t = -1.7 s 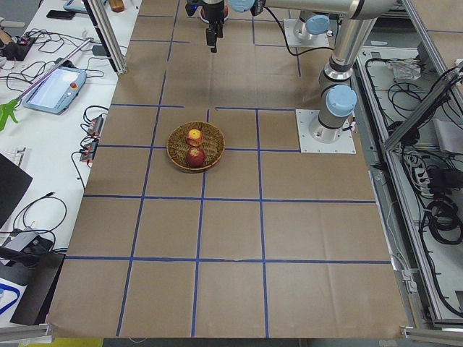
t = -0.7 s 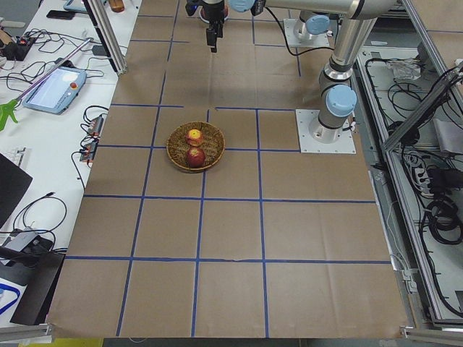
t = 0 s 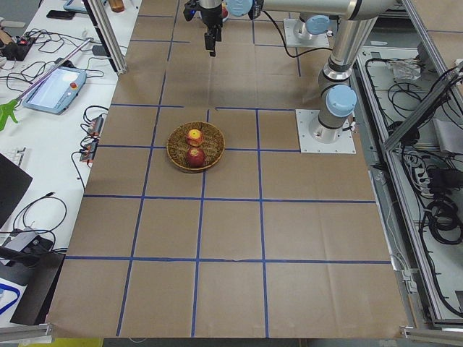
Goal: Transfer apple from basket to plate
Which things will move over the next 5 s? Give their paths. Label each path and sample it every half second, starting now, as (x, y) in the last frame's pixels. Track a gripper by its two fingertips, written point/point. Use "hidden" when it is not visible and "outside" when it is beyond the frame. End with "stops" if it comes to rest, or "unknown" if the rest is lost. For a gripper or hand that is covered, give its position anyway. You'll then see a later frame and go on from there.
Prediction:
red-yellow apple: (195, 137) (195, 137) (195, 137) (195, 137) (195, 137) (194, 136) (194, 131) (198, 114) (203, 92) (208, 70) (209, 68)
robot's left gripper: (213, 57)/(219, 43) (209, 77)/(217, 63) (200, 113)/(210, 99) (191, 132)/(203, 119) (189, 140)/(200, 127) (190, 145)/(200, 133) (191, 142)/(198, 134) (193, 106)/(197, 98) (202, 77)/(205, 70) (207, 74)/(209, 67) (209, 74)/(211, 67)

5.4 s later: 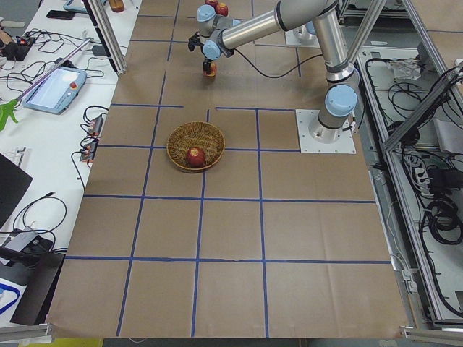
red-yellow apple: (210, 69) (210, 69) (210, 69) (210, 69) (210, 69) (210, 69) (210, 69) (210, 69) (210, 69) (207, 43) (205, 17)
robot's left gripper: (209, 74)/(211, 67) (206, 71)/(210, 60) (204, 58)/(209, 46) (212, 52)/(217, 38) (213, 60)/(216, 45) (215, 66)/(218, 52) stops
robot's right gripper: outside outside outside outside outside (211, 31)/(212, 20) (206, 58)/(207, 47) (208, 73)/(209, 62) (211, 75)/(212, 65) (207, 65)/(208, 59) (203, 27)/(204, 21)

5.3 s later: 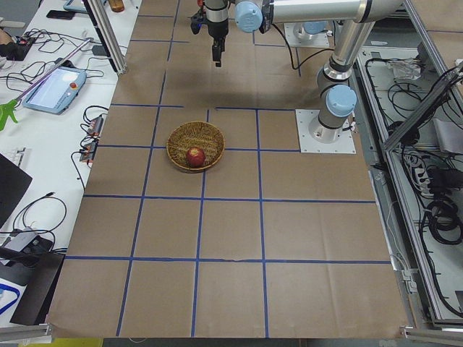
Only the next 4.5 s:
robot's right gripper: (205, 6)/outside outside outside (216, 1)/outside (216, 3)/outside outside outside outside outside outside

